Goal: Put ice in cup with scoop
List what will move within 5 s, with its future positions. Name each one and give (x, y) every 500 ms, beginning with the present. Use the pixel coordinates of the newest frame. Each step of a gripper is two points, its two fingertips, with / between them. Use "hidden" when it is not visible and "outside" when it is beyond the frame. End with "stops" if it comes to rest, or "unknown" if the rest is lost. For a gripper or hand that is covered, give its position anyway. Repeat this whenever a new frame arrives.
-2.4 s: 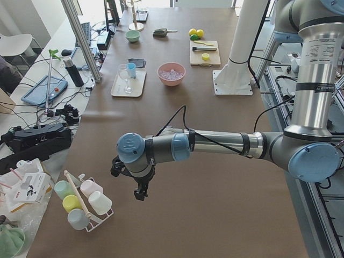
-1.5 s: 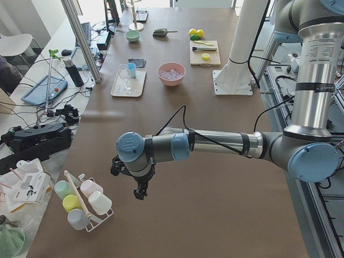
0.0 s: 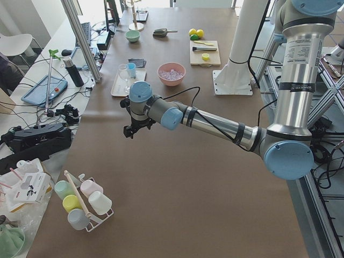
robot's left gripper: (132, 138)/(148, 129) (146, 124)/(161, 119) (157, 115)/(171, 113) (162, 108)/(175, 107) (166, 105)/(179, 105) (165, 102)/(178, 103) (165, 98)/(178, 99) (165, 96)/(177, 96) (166, 93)/(178, 92) (167, 90)/(179, 90) (166, 89)/(178, 89)
robot's right gripper: (181, 10)/(183, 7) (178, 17)/(180, 14) (178, 28)/(180, 24) (179, 34)/(181, 30) (178, 37)/(180, 33) (179, 40)/(180, 36) (180, 41)/(180, 38) (180, 41)/(180, 40) (180, 39)/(180, 38) stops

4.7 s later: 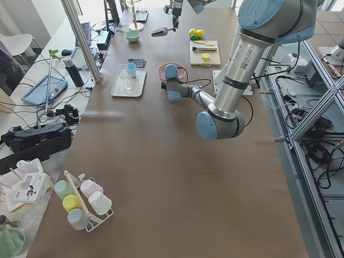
metal scoop: (162, 32) (164, 33) (165, 34) (165, 35) (166, 38) (167, 40) (168, 43) (172, 49) (174, 51) (173, 53) (172, 57)
robot's right gripper: (180, 38)/(180, 37) (182, 37)/(181, 37) (183, 36)/(181, 35) (179, 35)/(177, 34) (178, 33)/(176, 33) (180, 35)/(178, 34) (180, 36)/(177, 35) (182, 41)/(180, 40) (184, 40)/(181, 40) (182, 42)/(179, 42) (180, 46)/(178, 46)

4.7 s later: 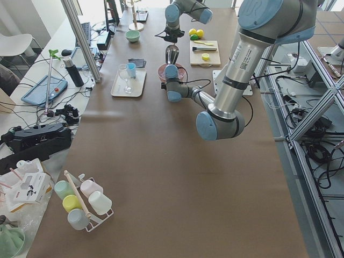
metal scoop: (172, 54) (172, 58) (172, 62) (171, 65) stops
robot's right gripper: (181, 43)/(179, 43) (181, 47)/(178, 47) (181, 53)/(178, 53) (180, 56)/(178, 56) (181, 59)/(178, 58) (180, 61)/(178, 60) (180, 62)/(178, 62) (180, 64)/(177, 63) (180, 66)/(177, 65) (180, 66)/(177, 66) (180, 68)/(177, 68)

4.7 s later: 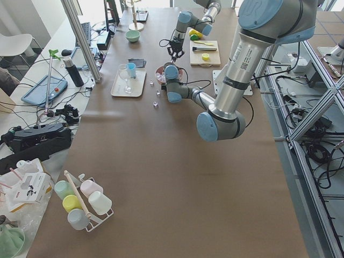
metal scoop: (169, 68) (172, 67) (175, 66) (173, 63) (164, 57) (151, 50) (143, 50) (139, 52) (139, 53) (141, 52) (142, 52)
robot's left gripper: (166, 90)/(178, 90) (166, 90)/(178, 90) (166, 90)/(178, 90) (166, 90)/(178, 90) (166, 90)/(178, 90) (167, 89)/(179, 89) (166, 91)/(179, 90) (165, 87)/(178, 86) (163, 90)/(177, 88) (158, 101)/(171, 97) (145, 122)/(158, 114)
robot's right gripper: (179, 67)/(177, 66) (181, 69)/(178, 69) (186, 68)/(183, 68) (186, 63)/(183, 63) (178, 56)/(176, 55) (168, 49)/(166, 49) (161, 51)/(159, 50) (158, 53)/(157, 52) (158, 53)/(157, 51) (160, 51)/(158, 50) (160, 49)/(158, 48)

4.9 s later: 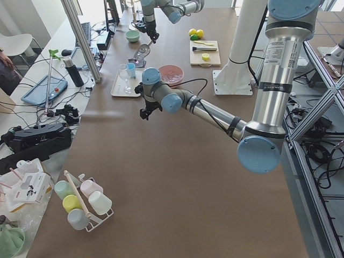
metal scoop: (142, 52) (140, 51) (138, 51) (138, 50) (141, 48) (145, 44) (152, 34) (160, 25) stops
robot's left gripper: (147, 119)/(160, 111) (132, 143)/(143, 130) (128, 164)/(138, 148) (137, 187)/(144, 168) stops
robot's right gripper: (160, 49)/(159, 48) (157, 48)/(156, 47) (154, 49)/(153, 47) (156, 48)/(154, 47) (155, 45)/(154, 44) (162, 41)/(161, 40) (171, 31)/(170, 30) (178, 31)/(178, 30) (179, 32)/(179, 31) stops

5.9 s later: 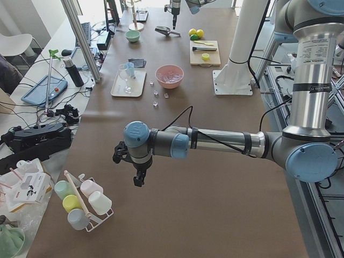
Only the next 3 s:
robot's right gripper: (181, 36)/(181, 34) (181, 34)/(181, 30) (181, 24)/(180, 20) (182, 13)/(181, 9) (183, 8)/(183, 4) stops

